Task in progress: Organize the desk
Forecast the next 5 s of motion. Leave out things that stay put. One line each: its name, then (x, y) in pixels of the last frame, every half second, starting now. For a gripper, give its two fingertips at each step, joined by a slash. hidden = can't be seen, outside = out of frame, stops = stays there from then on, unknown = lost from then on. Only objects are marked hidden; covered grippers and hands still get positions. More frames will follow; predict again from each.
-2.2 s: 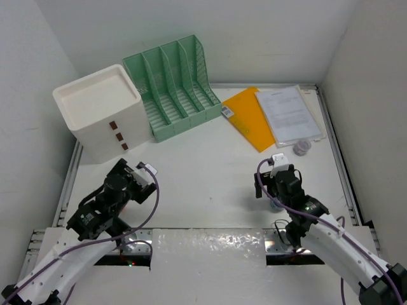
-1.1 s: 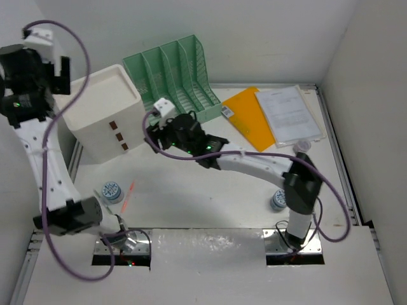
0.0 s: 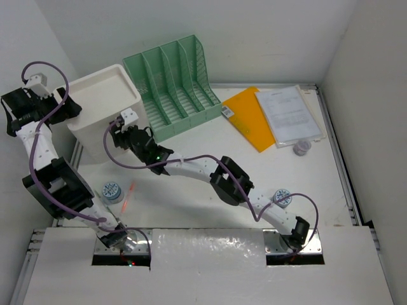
white drawer with brown handle: (108, 121) (111, 125) (113, 129) (116, 133) stops
blue jar with patterned lid: (280, 200) (280, 200) (280, 200) (280, 200) (280, 200) (280, 200) (279, 200) (270, 195) (231, 160) (177, 133) (161, 131)
robot's left gripper: (61, 114)/(79, 108) (62, 113)/(80, 108) (62, 113)/(80, 108) (60, 113)/(79, 107) (57, 113)/(77, 107) (55, 113)/(76, 108) (55, 114)/(77, 109) (55, 115)/(77, 112) (82, 94)/(103, 103) (138, 101)/(152, 116) (155, 118)/(169, 131)
robot's right gripper: (111, 128)/(120, 124) (114, 124)/(116, 123) (116, 128)/(116, 128) (129, 146)/(129, 146) (138, 170)/(153, 152) (247, 164)/(270, 158) (266, 195)/(289, 194) (269, 196)/(283, 196) (228, 156)/(240, 150) (165, 139)/(174, 125) (157, 132)/(166, 118)

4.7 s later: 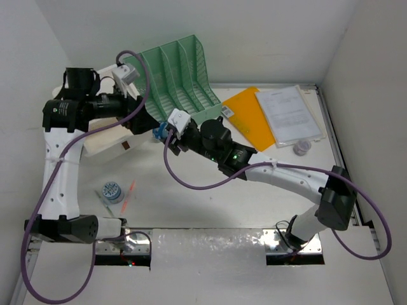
blue jar with patterned lid: (163, 132) (160, 130) hidden (148, 122) hidden hidden (134, 125) stops
robot's left gripper: (146, 110)/(159, 124) (152, 116)/(168, 127) (156, 123)/(167, 130) (136, 112)/(152, 119) (124, 97)/(141, 106) (124, 107)/(142, 115) (117, 95)/(141, 104) (33, 132)/(66, 131) (76, 176)/(99, 182) (98, 189)/(115, 200) (100, 190)/(117, 200)
robot's right gripper: (161, 135)/(170, 121) (156, 132)/(165, 118) (155, 132)/(164, 118) (156, 134)/(173, 112) (173, 145)/(190, 123) (178, 149)/(195, 127) (180, 151)/(196, 131) (182, 164)/(197, 144) stops

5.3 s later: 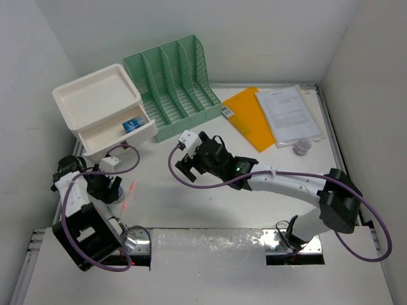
blue jar with patterned lid: (114, 193) (115, 189) (121, 175) (139, 159) (139, 155) (136, 153) (134, 144) (124, 120) (111, 113) (107, 132) (109, 137)
robot's left gripper: (107, 190)/(117, 197) (104, 189)/(114, 196) (114, 170)/(123, 180) (132, 155)/(139, 168) (132, 150)/(139, 163) (131, 148)/(138, 161) (125, 144)/(138, 166) (68, 107)/(97, 117) (44, 116)/(67, 109) (46, 114)/(69, 108) (52, 114)/(75, 108)
robot's right gripper: (183, 166)/(198, 147) (183, 167)/(198, 148) (169, 157)/(187, 143) (155, 148)/(172, 138) (140, 160)/(155, 150) (133, 157)/(145, 151) (134, 156)/(145, 151) (136, 125)/(151, 115) (106, 123)/(117, 108) (102, 136)/(111, 122) (105, 137)/(117, 118)

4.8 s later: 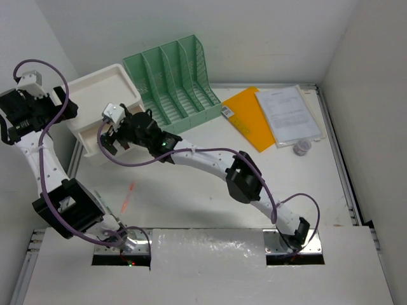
white drawer with brown handle: (117, 135) (117, 135) (117, 135) (110, 130) (110, 130) (110, 131) (111, 132) (107, 125) (107, 120) (108, 120) (113, 124)
blue jar with patterned lid: hidden (134, 125) (134, 125) (128, 121) (128, 121) (128, 121) (129, 123) (125, 116) hidden hidden hidden
blue jar with patterned lid: (109, 137) (109, 137) (109, 137) (102, 132) (102, 132) (102, 133) (102, 134) (100, 126) (98, 120) hidden hidden
robot's left gripper: (52, 112)/(75, 106) (56, 115)/(78, 108) (60, 113)/(82, 107) (60, 113)/(83, 108) (54, 104)/(71, 100) (60, 102)/(66, 100) (62, 104)/(65, 103) (65, 104)/(67, 103) (65, 104)/(68, 103) (66, 104)/(69, 103) (71, 109)/(73, 108)
robot's right gripper: (99, 140)/(111, 119) (133, 129)/(133, 129) (135, 148)/(135, 148) (123, 138)/(123, 138) (130, 139)/(130, 139) (131, 138)/(131, 138) (128, 139)/(128, 139) (120, 128)/(120, 128) (122, 120)/(122, 120) (126, 135)/(133, 129) (124, 144)/(133, 137)

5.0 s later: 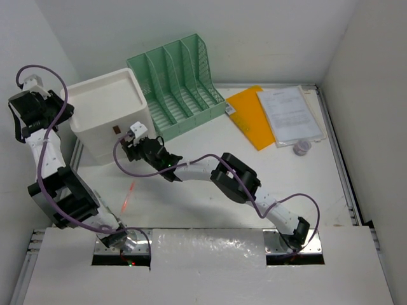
robot's left gripper: (71, 110)/(74, 108) (72, 116)/(75, 114) (67, 121)/(70, 118) (66, 120)/(69, 117) (67, 118)/(70, 116) stops
robot's right gripper: (124, 144)/(133, 138) (121, 145)/(129, 141) (124, 139)/(126, 137) (123, 137)/(125, 137) (130, 154)/(132, 151) (116, 145)/(121, 139) (124, 146)/(132, 140) (121, 141)/(130, 136) (125, 145)/(132, 141) (124, 144)/(132, 140) (125, 138)/(126, 138)

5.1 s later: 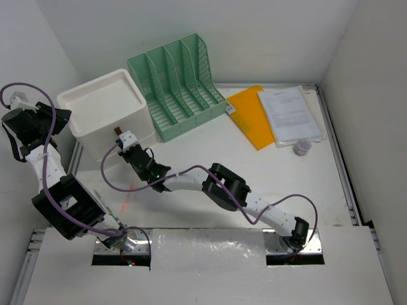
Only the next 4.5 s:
white drawer with brown handle: (119, 139) (122, 144) (128, 154) stops
robot's left gripper: (68, 116)/(70, 113) (68, 115)/(70, 112) (68, 115)/(70, 112) (72, 125)/(80, 114) (69, 119)/(81, 109) (68, 119)/(81, 110) (68, 121)/(82, 112) (68, 122)/(82, 113) stops
robot's right gripper: (125, 138)/(125, 138) (129, 146)/(129, 146) (141, 166)/(141, 166) (151, 172)/(166, 155) (220, 133)/(242, 123) (292, 133)/(313, 139) (296, 142)/(311, 147) (300, 142)/(312, 146) (215, 104)/(228, 99) (130, 146)/(137, 135)

